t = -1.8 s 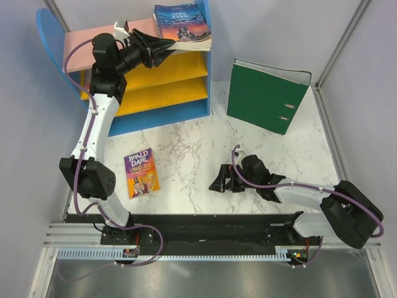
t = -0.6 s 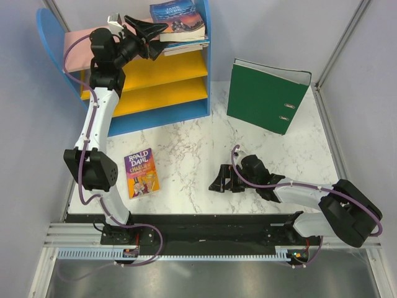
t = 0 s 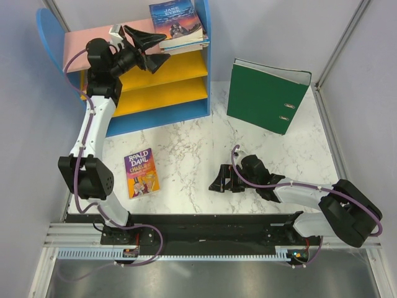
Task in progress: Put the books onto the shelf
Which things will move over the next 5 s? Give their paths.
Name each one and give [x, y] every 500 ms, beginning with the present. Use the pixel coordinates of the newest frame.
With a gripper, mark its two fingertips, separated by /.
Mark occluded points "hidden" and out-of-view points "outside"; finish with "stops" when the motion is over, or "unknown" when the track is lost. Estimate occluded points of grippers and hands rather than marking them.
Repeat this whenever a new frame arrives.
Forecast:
purple and orange Roald Dahl book: [141, 173] [141, 173] [141, 173] [143, 173] [147, 175] [161, 163] [172, 152] [171, 149] [170, 146] [170, 143] [166, 126]
robot's left gripper: [169, 54]/[166, 36] [144, 115]/[153, 103] [135, 193]/[148, 176] [126, 195]/[137, 179] [129, 192]/[142, 177] [136, 172]/[149, 159] [157, 171]/[165, 162] [158, 163]/[162, 158] [160, 163]/[162, 161] [161, 163]/[161, 163] [156, 145]/[156, 145]
robot's right gripper: [210, 188]/[223, 187] [205, 187]/[219, 186] [170, 178]/[185, 177] [150, 170]/[161, 173] [153, 174]/[153, 174] [176, 169]/[176, 169] [185, 153]/[185, 153] [184, 152]/[184, 152] [183, 148]/[183, 148] [184, 145]/[184, 145] [191, 145]/[203, 149]

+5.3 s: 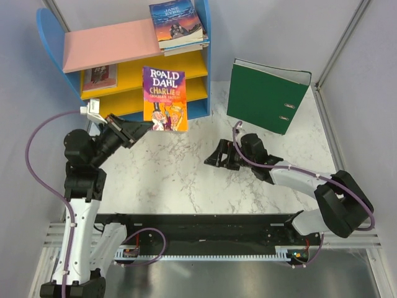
purple and orange Roald Dahl book: [165, 99] [166, 33] [170, 1] [182, 1] [180, 4] [177, 8] [176, 10] [174, 14] [172, 19] stops
robot's left gripper: [152, 122]/[152, 122] [148, 48]/[148, 48] [154, 15]/[154, 15] [174, 12]/[174, 12] [170, 17]/[170, 16] [166, 24]/[166, 24] [166, 28]/[166, 26] [164, 34]/[165, 17] [164, 41]/[166, 22] [156, 51]/[158, 35] [156, 48]/[157, 39]
robot's right gripper: [206, 161]/[219, 164] [208, 177]/[222, 179] [206, 176]/[219, 178] stops

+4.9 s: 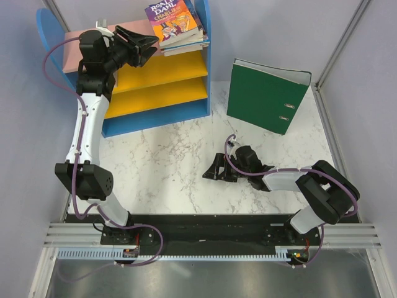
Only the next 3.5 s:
robot's left gripper: [156, 47]/[157, 38] [158, 44]/[158, 38] [161, 43]/[161, 39] [160, 41]/[160, 38] [157, 35]/[157, 32] [157, 42]/[157, 29] [153, 58]/[156, 44] [142, 117]/[157, 109]
robot's right gripper: [204, 176]/[217, 177] [203, 175]/[217, 177] [203, 175]/[216, 177] [203, 176]/[216, 177] [203, 176]/[216, 177] [202, 175]/[215, 177] [202, 175]/[215, 177] [213, 162]/[230, 161]

